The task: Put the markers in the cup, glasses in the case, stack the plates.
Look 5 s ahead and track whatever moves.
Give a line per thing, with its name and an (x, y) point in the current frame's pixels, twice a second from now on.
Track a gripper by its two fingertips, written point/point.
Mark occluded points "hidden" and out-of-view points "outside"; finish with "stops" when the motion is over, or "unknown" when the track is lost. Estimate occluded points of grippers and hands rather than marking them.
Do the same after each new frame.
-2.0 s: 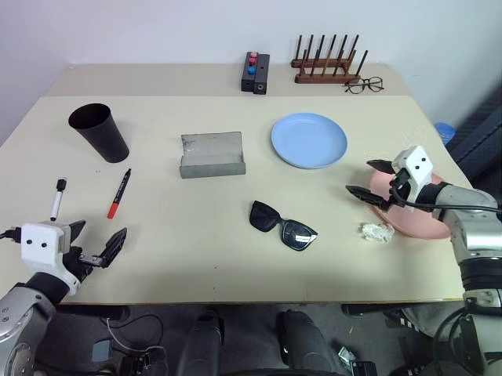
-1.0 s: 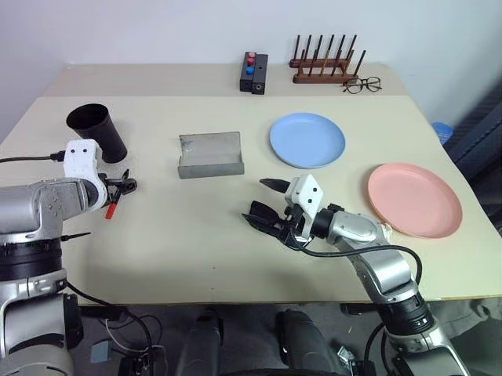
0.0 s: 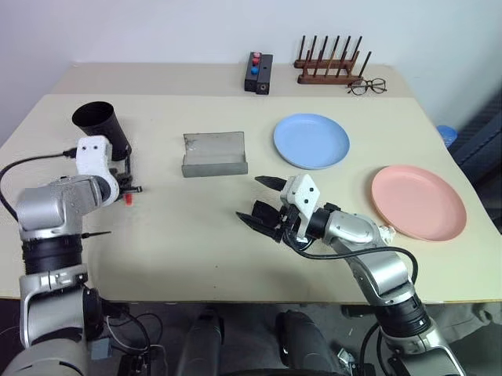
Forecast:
black marker with red cap: (128, 176) (54, 72) (58, 71) (75, 84) hidden hidden hidden hidden hidden hidden hidden
white marker with black cap: hidden hidden (59, 198) (59, 198) (59, 198) (59, 198) (59, 198) (59, 198) (58, 199) hidden (66, 63)
left gripper: (124, 179)/(131, 180) (57, 83)/(64, 81) (61, 83)/(68, 81) (77, 95)/(84, 93) (73, 98)/(101, 92) (39, 78)/(71, 68) (14, 150)/(45, 143) (42, 190)/(75, 184) (53, 199)/(66, 196) (11, 107)/(14, 105) (53, 76)/(59, 73)
right gripper: (254, 178)/(235, 212) (248, 160)/(227, 195) (238, 151)/(215, 187) (235, 150)/(212, 186) (235, 150)/(212, 186) (235, 150)/(212, 186) (243, 155)/(219, 190) (243, 158)/(220, 192) (243, 159)/(220, 192) (242, 155)/(219, 188) (242, 142)/(217, 177)

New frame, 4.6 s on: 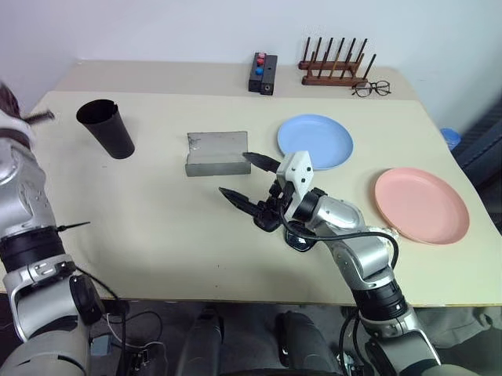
white marker with black cap: hidden (66, 63) (80, 83) hidden hidden hidden hidden hidden hidden hidden hidden
gray glasses case: (213, 155) (213, 155) (213, 155) (213, 155) (213, 155) (213, 154) (210, 167) (205, 188) (200, 210) (199, 215) (199, 215)
left gripper: (0, 85)/(2, 81) (66, 74)/(73, 70) (79, 92)/(86, 90) (85, 101)/(103, 96) (120, 69)/(151, 73) (187, 144)/(207, 160) (201, 177)/(214, 195) (195, 201)/(204, 218) (189, 225)/(195, 241) (197, 210)/(199, 229) (196, 220)/(201, 240)
right gripper: (242, 154)/(219, 187) (242, 139)/(217, 174) (245, 136)/(218, 168) (244, 136)/(217, 169) (244, 136)/(217, 169) (271, 168)/(251, 204) (293, 182)/(277, 218) (297, 186)/(282, 221) (302, 190)/(287, 225) (302, 197)/(288, 234) (302, 205)/(285, 233)

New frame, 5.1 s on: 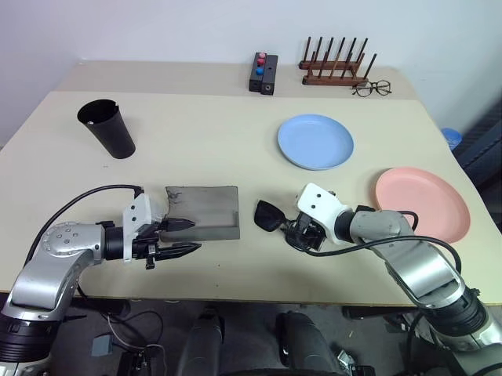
gray glasses case: (199, 215) (199, 215) (199, 215) (198, 215) (195, 216) (198, 216) (213, 217) (219, 217) (219, 216) (219, 217) (219, 223)
black sunglasses: (285, 226) (302, 220) (309, 215) (301, 209) (258, 198) (201, 201) (219, 207) (223, 211) (220, 215) stops
left gripper: (195, 224)/(202, 244) (197, 221)/(203, 242) (202, 214)/(208, 236) (198, 208)/(206, 229) (162, 209)/(172, 228) (128, 220)/(141, 236) (133, 218)/(146, 235) (137, 219)/(150, 235) (156, 201)/(166, 213) (198, 171)/(201, 174) (222, 201)/(225, 205)
right gripper: (302, 206)/(284, 233) (311, 211)/(300, 229) (315, 210)/(309, 222) (309, 204)/(305, 213) (266, 194)/(263, 203) (209, 196)/(206, 205) (227, 203)/(224, 212) (232, 204)/(228, 215) (235, 198)/(231, 210) (251, 193)/(248, 204) (265, 191)/(262, 201)

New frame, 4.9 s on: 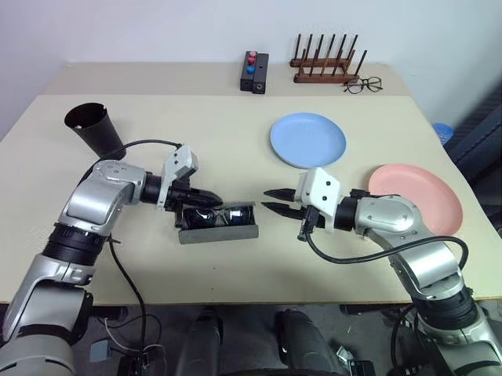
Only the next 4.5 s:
blue plate: (311, 141) (311, 141) (311, 141) (318, 132) (398, 152) (422, 192) (424, 202) stops
crumpled white tissue: hidden (379, 233) (379, 233) (379, 233) (381, 235) (382, 235) (382, 235) (380, 231) (414, 193) hidden
left gripper: (220, 199)/(224, 203) (227, 210)/(230, 213) (226, 211)/(229, 214) (222, 206)/(225, 209) (240, 198)/(243, 200) (244, 200)/(247, 203) (240, 203)/(243, 206) (239, 204)/(242, 206) (225, 199)/(227, 201) (180, 195)/(182, 197)
right gripper: (264, 193)/(260, 203) (271, 183)/(267, 191) (300, 158)/(296, 172) (317, 158)/(315, 167) (383, 183)/(379, 189) (407, 199)/(396, 221) (387, 219)/(375, 244) (374, 226)/(372, 231) (405, 188)/(402, 193) (374, 164)/(355, 191)

